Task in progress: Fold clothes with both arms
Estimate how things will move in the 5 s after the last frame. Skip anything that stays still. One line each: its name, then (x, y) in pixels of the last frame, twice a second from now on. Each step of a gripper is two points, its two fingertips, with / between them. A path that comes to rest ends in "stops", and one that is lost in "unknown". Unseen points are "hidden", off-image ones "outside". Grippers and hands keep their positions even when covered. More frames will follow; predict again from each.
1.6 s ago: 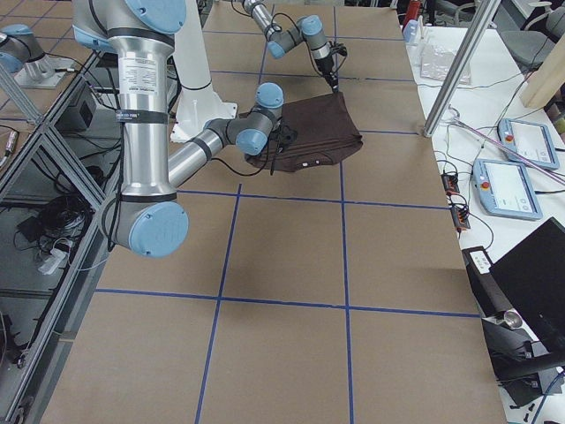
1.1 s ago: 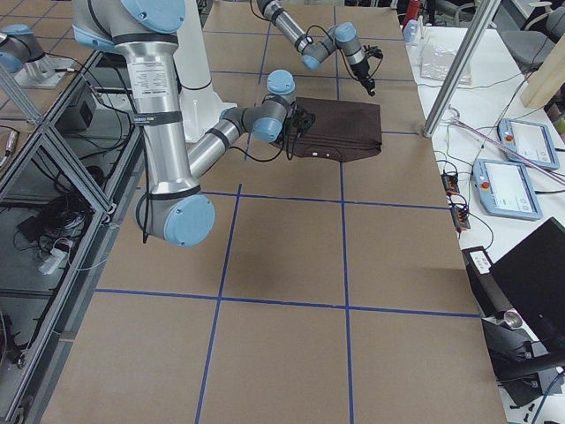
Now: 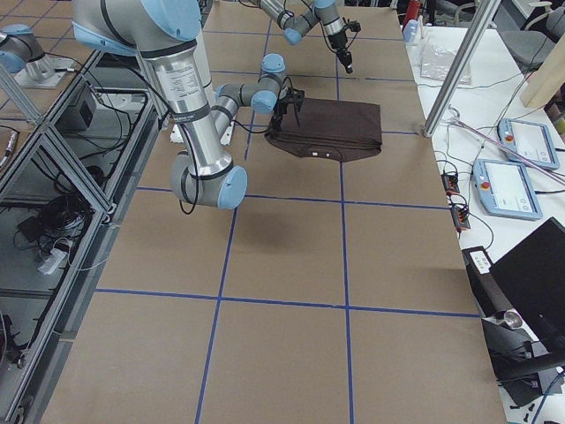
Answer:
robot's right gripper: (282, 115)/(278, 131) (279, 117)/(278, 129) (278, 121)/(277, 130) (276, 129)/(276, 129) (273, 134)/(273, 134) (267, 133)/(267, 140) (269, 126)/(265, 141) (279, 127)/(267, 140) (280, 133)/(268, 143) (279, 136)/(268, 145) (273, 140)/(272, 142)

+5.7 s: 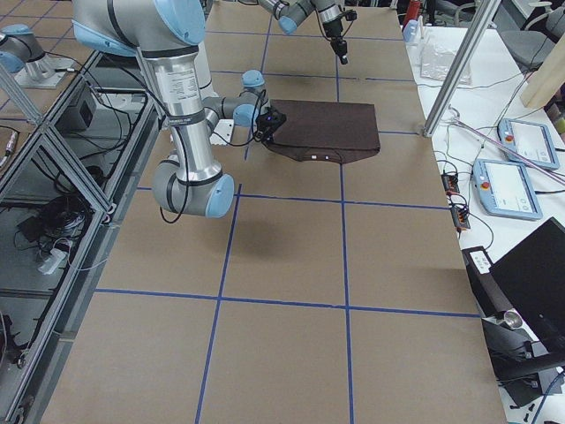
robot's left gripper: (343, 64)/(345, 65) (342, 64)/(344, 64) (342, 63)/(344, 64) (342, 63)/(344, 64) (342, 63)/(343, 64) (341, 62)/(342, 62) (322, 72)/(324, 73) (285, 92)/(289, 93) (268, 99)/(272, 101) (263, 102)/(267, 104) (262, 103)/(266, 105)
robot's right gripper: (271, 142)/(270, 142) (269, 143)/(268, 144) (272, 140)/(263, 147) (270, 141)/(261, 149) (267, 144)/(263, 147) (265, 144)/(265, 145) stops

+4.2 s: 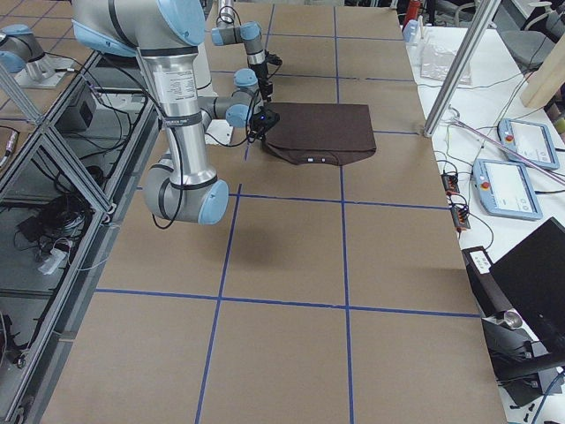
robot's left gripper: (265, 100)/(269, 102) (263, 102)/(267, 104) (262, 103)/(266, 105) (263, 104)/(266, 105) (265, 105)/(265, 105) (266, 99)/(266, 99) (263, 86)/(263, 86) (287, 82)/(287, 82) (309, 81)/(309, 81) (322, 84)/(322, 84) (347, 89)/(347, 89)
robot's right gripper: (263, 140)/(263, 141) (264, 141)/(263, 141) (264, 141)/(264, 141) (264, 142)/(264, 142) (264, 142)/(264, 142) (263, 139)/(263, 139) (257, 127)/(257, 127) (277, 120)/(277, 120) (308, 119)/(308, 120) (325, 122)/(325, 122) (343, 132)/(342, 133)

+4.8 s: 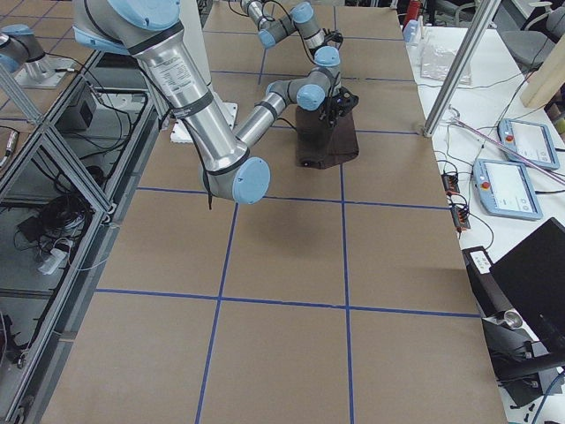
robot's left gripper: (334, 84)/(334, 84) (358, 87)/(361, 89) (361, 70)/(365, 73) (359, 36)/(359, 40) outside/(351, 2) outside outside outside outside outside outside
robot's right gripper: (333, 125)/(333, 125) (363, 136)/(358, 144) (385, 140)/(376, 157) (395, 181)/(391, 203) (392, 230)/(394, 258) (345, 262)/(347, 294) (336, 256)/(340, 286) (332, 252)/(337, 281) stops

